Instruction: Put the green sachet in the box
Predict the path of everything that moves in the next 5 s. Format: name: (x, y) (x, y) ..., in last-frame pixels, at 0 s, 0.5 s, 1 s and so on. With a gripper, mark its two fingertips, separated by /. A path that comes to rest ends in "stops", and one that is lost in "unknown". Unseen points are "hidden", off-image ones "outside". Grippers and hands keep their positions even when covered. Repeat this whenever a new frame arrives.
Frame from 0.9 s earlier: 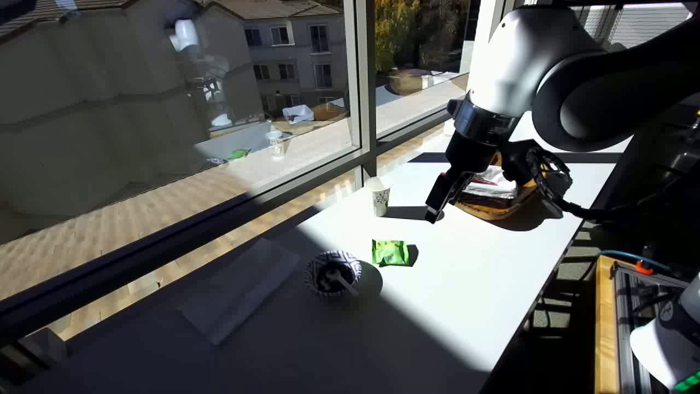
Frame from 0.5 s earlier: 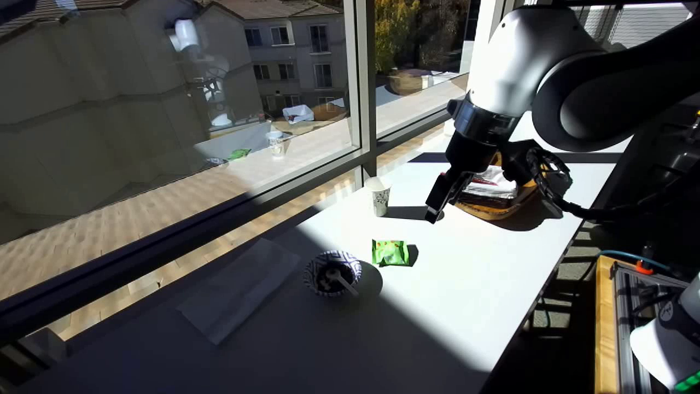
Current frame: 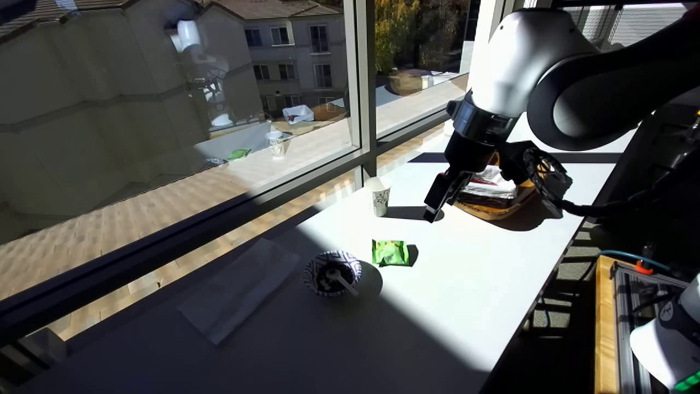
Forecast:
green sachet: (390, 253) (390, 253) (390, 253) (390, 253) (390, 253) (390, 253) (390, 253) (390, 253) (391, 252) (391, 249) (377, 213)
gripper: (446, 203)/(428, 220) (432, 221)/(414, 226) (424, 229)/(405, 229) (425, 239)/(406, 237) (423, 244)/(404, 242) (421, 244)/(402, 242) (417, 243)/(399, 240) (408, 247)/(397, 245) (405, 250)/(397, 249) (398, 247)/(396, 247) (382, 215)/(381, 215)

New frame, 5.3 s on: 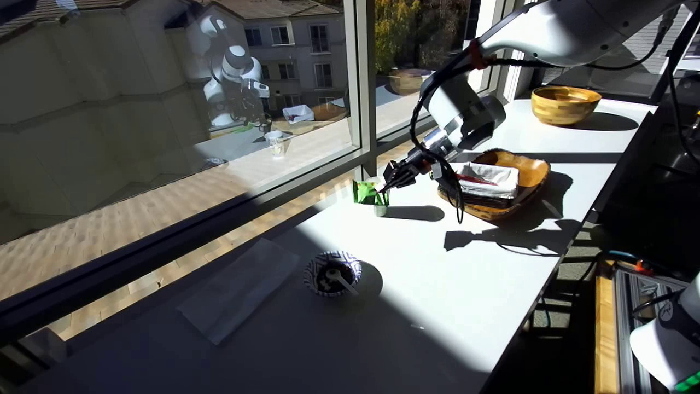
green sachet: (370, 194) (384, 166) (428, 147) (472, 131) (477, 154) (486, 152) (479, 159) (484, 168) (487, 172) (489, 173) (482, 175)
gripper: (379, 192)/(378, 191) (393, 163)/(391, 163) (438, 138)/(436, 137) (484, 126)/(482, 126) (486, 153)/(484, 153) (494, 146)/(492, 147) (487, 154)/(485, 155) (494, 164)/(492, 164) (505, 170)/(496, 174) (497, 162)/(475, 168) (481, 174)/(457, 176)

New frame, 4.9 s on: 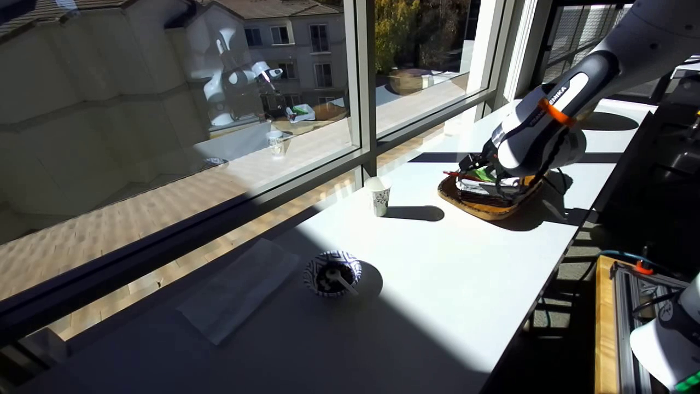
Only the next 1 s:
gripper: (485, 173)/(461, 176) (472, 168)/(447, 166) (488, 153)/(460, 149)

